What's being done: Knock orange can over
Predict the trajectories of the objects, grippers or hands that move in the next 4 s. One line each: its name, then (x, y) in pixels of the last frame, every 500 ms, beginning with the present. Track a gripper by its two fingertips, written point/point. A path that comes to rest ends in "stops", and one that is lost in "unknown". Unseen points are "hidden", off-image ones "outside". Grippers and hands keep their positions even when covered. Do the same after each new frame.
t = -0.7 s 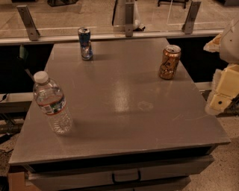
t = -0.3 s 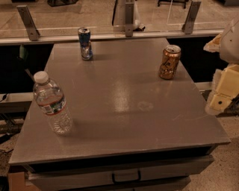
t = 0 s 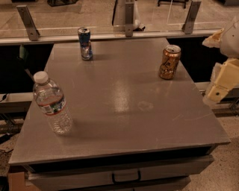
orange can: (170, 62) (170, 62) (170, 62) (169, 63) (164, 64) (160, 66) (153, 69) (145, 72) (136, 76)
robot gripper: (208, 102)/(204, 44) (195, 83)/(197, 35) (186, 76)/(190, 35) (178, 76)/(183, 40) (171, 79)/(173, 44) (165, 82)/(163, 49) (165, 80)/(160, 46) (168, 74)/(161, 40) (171, 68)/(162, 34)

